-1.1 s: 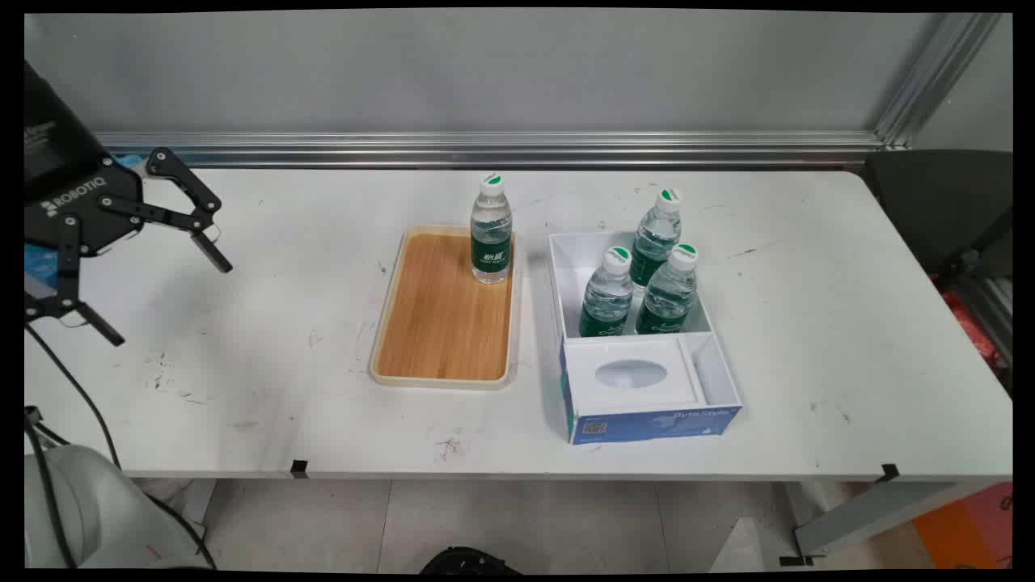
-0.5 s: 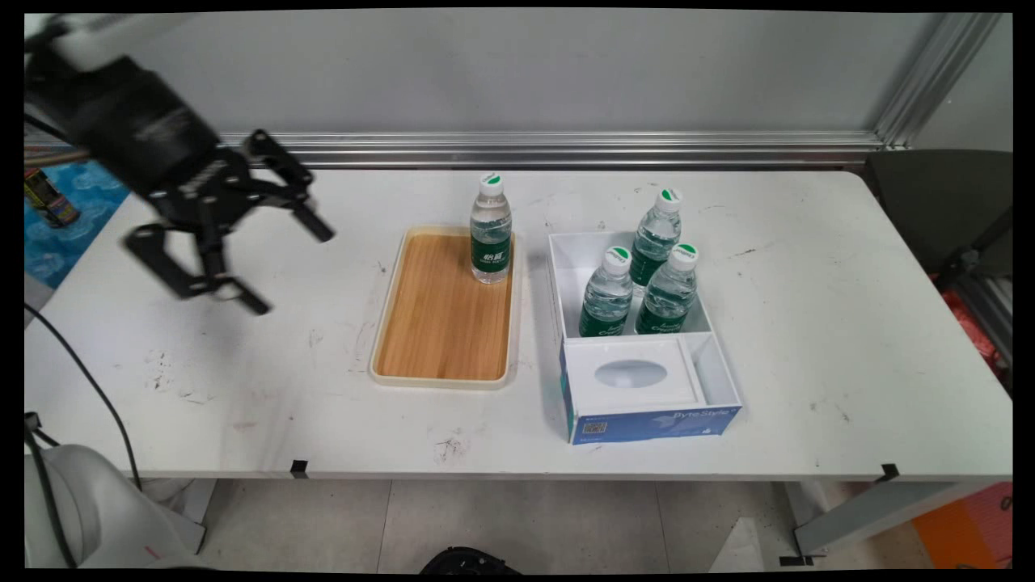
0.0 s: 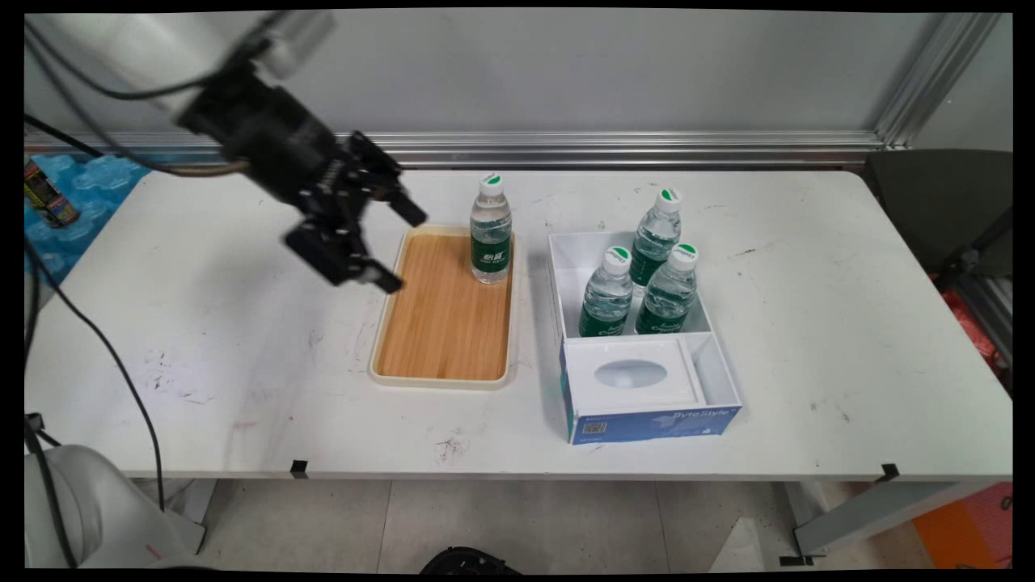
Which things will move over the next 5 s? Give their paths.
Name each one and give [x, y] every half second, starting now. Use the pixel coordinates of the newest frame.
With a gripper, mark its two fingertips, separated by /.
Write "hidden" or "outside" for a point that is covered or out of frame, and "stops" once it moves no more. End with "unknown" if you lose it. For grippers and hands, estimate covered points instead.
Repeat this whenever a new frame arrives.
water bottle with green label: [606, 302] [606, 302] [606, 302] [606, 302] [608, 301] [605, 286] [595, 259] [575, 231] [534, 200] [459, 235] [439, 272]
black two-finger gripper: [398, 288]/[424, 222] [501, 303]/[504, 241] [562, 314]/[556, 256] [604, 318]/[594, 265] [622, 314]/[611, 274] [623, 298]/[612, 265] [614, 270]/[602, 234] [593, 242]/[583, 203] [550, 213]/[545, 173] [471, 248]/[475, 205] [448, 285]/[455, 243]

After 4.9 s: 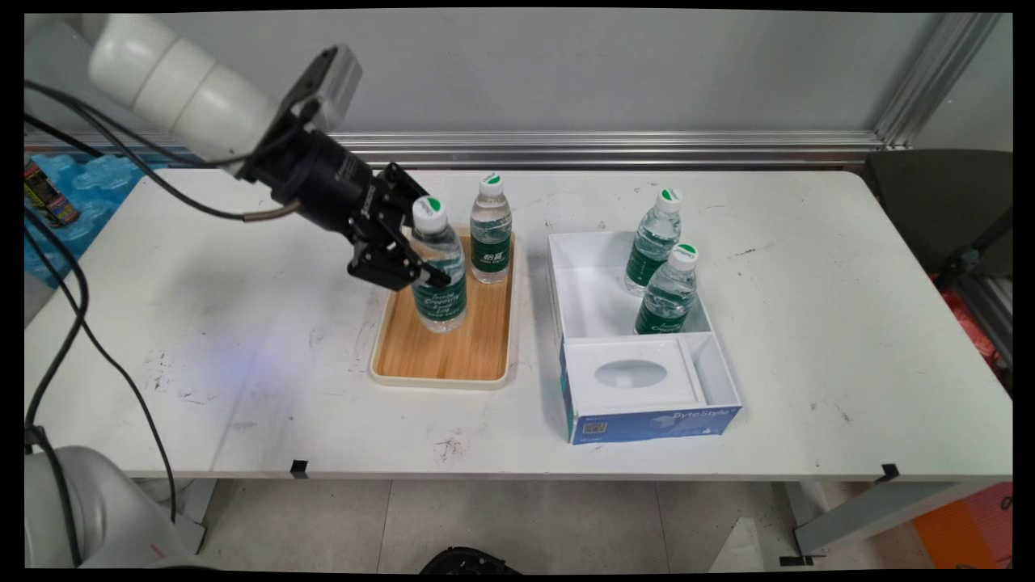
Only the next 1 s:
water bottle with green label: [437, 268] [452, 297] [472, 307]
black two-finger gripper: [446, 281]/[453, 239] [462, 309]/[467, 267] [485, 317]/[485, 276]

